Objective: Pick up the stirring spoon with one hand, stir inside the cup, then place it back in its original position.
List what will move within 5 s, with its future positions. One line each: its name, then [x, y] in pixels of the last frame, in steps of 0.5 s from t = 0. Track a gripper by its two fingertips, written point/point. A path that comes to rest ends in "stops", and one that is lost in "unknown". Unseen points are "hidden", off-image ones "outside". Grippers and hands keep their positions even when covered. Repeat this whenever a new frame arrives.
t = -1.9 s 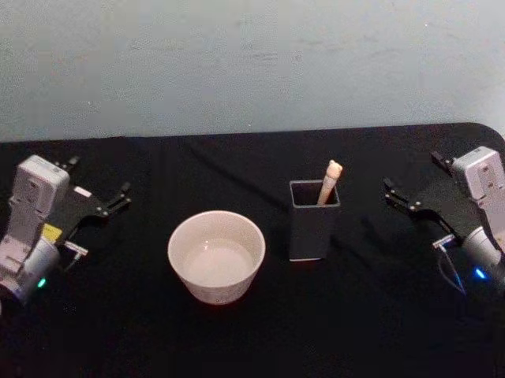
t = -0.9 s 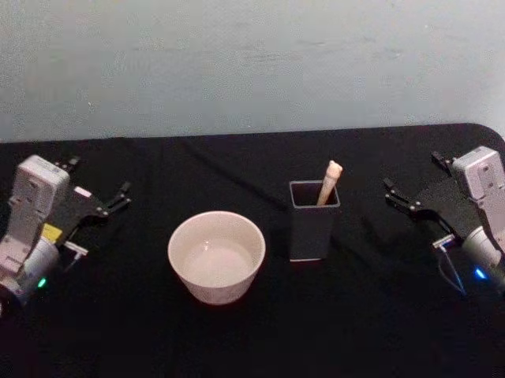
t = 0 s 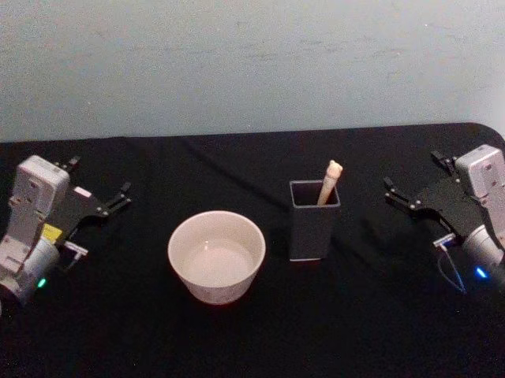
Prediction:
metal spoon with beige handle: [320, 205] [320, 205] [320, 205] [320, 205] [320, 205] [320, 205] [322, 204] [323, 195] [311, 171] [293, 145] [269, 148]
robot's right gripper: [390, 182]/[435, 157] [375, 188]/[418, 166] [339, 190]/[376, 170] [314, 179]/[351, 159] [311, 177]/[348, 157] [316, 173]/[343, 159] [326, 169]/[336, 164] [326, 165]/[334, 160] [339, 111]/[348, 105] [332, 68]/[342, 62] [267, 105]/[275, 97]

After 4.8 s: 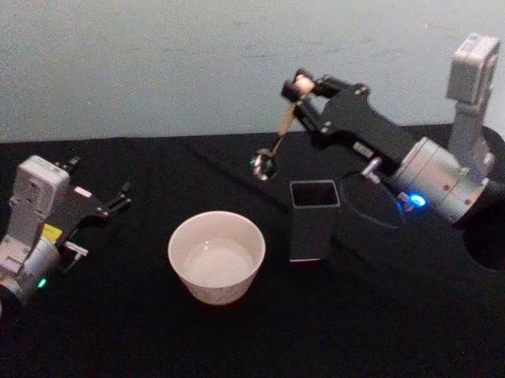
metal spoon with beige handle: [282, 130] [249, 175] [224, 211] [218, 221] [226, 222] [227, 238] [227, 243] [232, 233] [235, 229] [227, 246] [217, 233]
robot's right gripper: [293, 84]/[302, 77] [240, 146]/[247, 136] [217, 183]/[223, 172] [207, 196]/[212, 185] [217, 192]/[223, 181] [223, 213]/[229, 201] [202, 212]/[207, 201] [212, 190]/[218, 180] [230, 200]/[236, 189] [218, 225]/[223, 213] [206, 202]/[212, 191]

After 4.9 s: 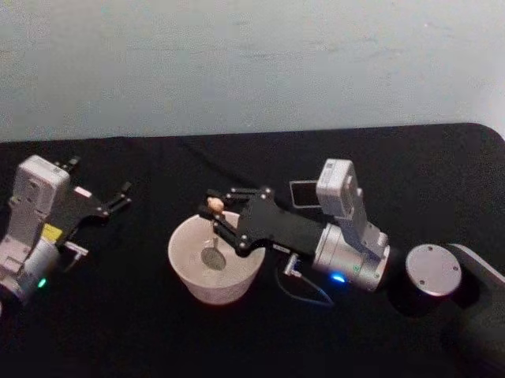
metal spoon with beige handle: [215, 235] [226, 223] [231, 237] [230, 243] [224, 228] [225, 222] [237, 231] [230, 234] [210, 234] [213, 224] [217, 222]
robot's right gripper: [204, 209]/[210, 198] [217, 192]/[223, 182] [234, 204]/[240, 194] [214, 225]/[220, 213] [204, 195]/[211, 185] [214, 187]/[221, 178] [232, 194]/[239, 185] [224, 220]/[230, 209] [199, 209]/[206, 198] [207, 194]/[213, 184] [210, 192]/[217, 182]

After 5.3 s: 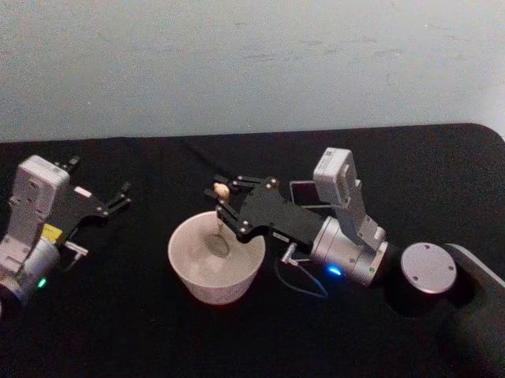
metal spoon with beige handle: [219, 221] [242, 182] [264, 143] [312, 131] [326, 156] [322, 174] [317, 191] [314, 201] [316, 207] [316, 208] [323, 205]
robot's right gripper: [211, 192]/[217, 183] [220, 166]/[227, 157] [264, 103]/[273, 95] [318, 87]/[328, 79] [330, 113]/[340, 106] [324, 133]/[334, 127] [319, 152]/[328, 147] [315, 164]/[325, 159] [317, 171]/[326, 166] [317, 173]/[326, 168] [308, 175]/[332, 163]

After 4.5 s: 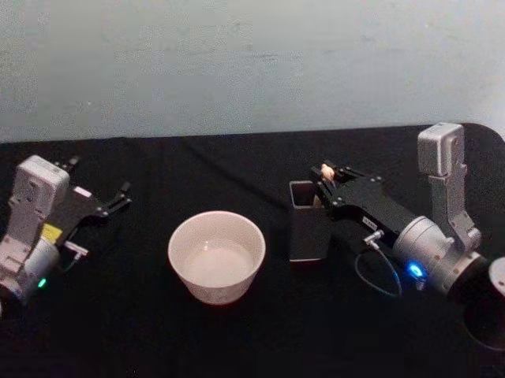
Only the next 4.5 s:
robot's right gripper: [317, 173]/[326, 168] [308, 175]/[332, 163] [300, 180]/[341, 159] [348, 92]/[397, 79] [366, 158]/[414, 143] [359, 191]/[404, 174] stops

